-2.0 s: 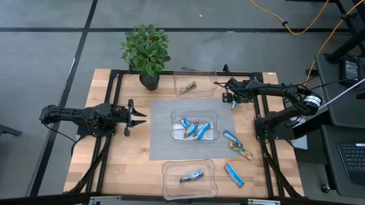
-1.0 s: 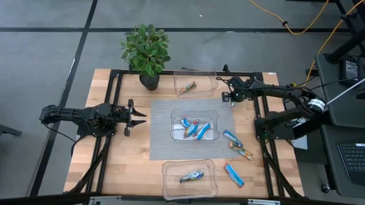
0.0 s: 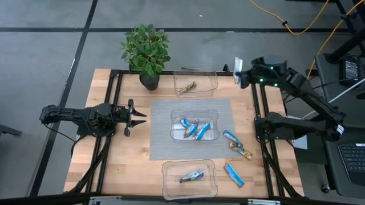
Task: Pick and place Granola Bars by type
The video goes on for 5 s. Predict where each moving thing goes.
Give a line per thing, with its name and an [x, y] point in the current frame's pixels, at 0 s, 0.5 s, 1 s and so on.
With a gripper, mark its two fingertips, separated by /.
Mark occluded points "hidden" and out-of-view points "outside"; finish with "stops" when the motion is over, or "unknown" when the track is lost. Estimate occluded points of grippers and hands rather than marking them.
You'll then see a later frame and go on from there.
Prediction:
silver-wrapped granola bar: [238, 71] [235, 65] [217, 62] [205, 58] [200, 66] [199, 73] [200, 76] [203, 82] stops
robot's right gripper: [237, 74]/[237, 74] [236, 67]/[236, 67] [216, 65]/[216, 65] [206, 60]/[206, 60] [201, 71]/[201, 71] [203, 76]/[203, 76] [204, 80]/[204, 80] [205, 81]/[205, 80] [209, 84]/[211, 80] [215, 87]/[217, 83] [234, 113]/[236, 108]

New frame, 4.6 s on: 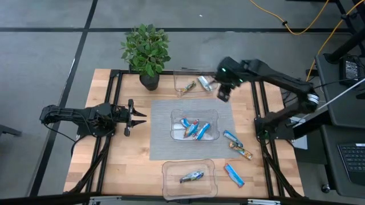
blue granola bar: [233, 138] [233, 138] [233, 138] [233, 138] [233, 138] [233, 138] [234, 138] [235, 136] [238, 129] [229, 131] [225, 150]
robot's right gripper: [219, 91]/[221, 86] [236, 117]/[238, 113] [234, 130]/[236, 126] [232, 137]/[235, 133] [229, 139]/[235, 131] [233, 142]/[238, 135] [234, 141]/[236, 139] [237, 139]/[238, 138] [240, 132]/[241, 131] [230, 135]/[230, 133] [225, 153]/[225, 152]

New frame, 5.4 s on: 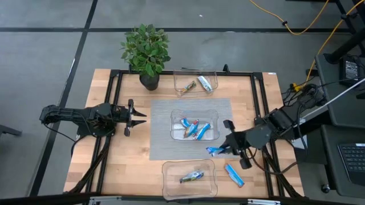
blue granola bar: [218, 150] [194, 156] [186, 169] [186, 170] [187, 173] [188, 175] stops
robot's right gripper: [218, 153]/[218, 152] [196, 157]/[196, 156] [190, 169]/[190, 168] [191, 170]/[191, 169] [189, 173]/[189, 171] [192, 178]/[191, 176] [192, 177]/[192, 173] [204, 171]/[206, 160] [217, 167]/[221, 157] [227, 160]/[231, 150] [240, 145]/[245, 137]

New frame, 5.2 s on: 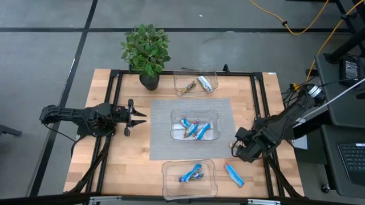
orange and blue granola bar: [241, 150] [241, 150] [241, 150] hidden hidden hidden [236, 129] [227, 116] [213, 93] [212, 80] [205, 70]
robot's right gripper: [239, 148]/[244, 140] [238, 152]/[244, 142] [236, 151]/[242, 141] [235, 149]/[239, 141] [237, 148]/[239, 145] [239, 144]/[239, 142] [234, 129]/[235, 128] [226, 120]/[226, 119] [212, 90]/[212, 89] [210, 76]/[211, 75] [203, 67]/[203, 66]

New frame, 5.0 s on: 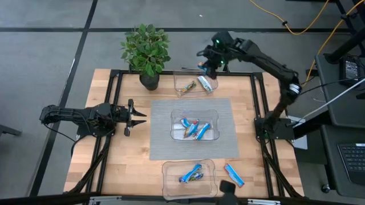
orange and blue granola bar: [205, 70] [201, 72] [199, 77] [197, 81] [196, 83] stops
robot's right gripper: [203, 68]/[203, 67] [198, 69]/[199, 68] [197, 75]/[197, 75] [196, 77]/[197, 74] [198, 80]/[199, 77] [207, 99]/[208, 95] [224, 131]/[226, 128] [232, 156]/[234, 153] [236, 174]/[238, 170] [235, 176]/[238, 172] [231, 178]/[239, 168]

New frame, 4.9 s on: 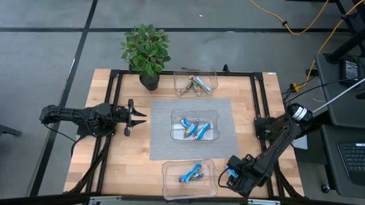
blue granola bar with red ends: [234, 175] [235, 175] [237, 174] [237, 175] [238, 175] [234, 167] [227, 154] [220, 141] [216, 124] [213, 106] [207, 102]
robot's right gripper: [231, 178]/[239, 168] [232, 178]/[239, 169] [235, 175]/[238, 172] [235, 178]/[236, 177] [235, 178]/[236, 177] [236, 173]/[237, 172] [230, 163]/[230, 163] [219, 149]/[219, 148] [214, 125]/[214, 124] [212, 110]/[212, 110] [207, 106]/[207, 106]

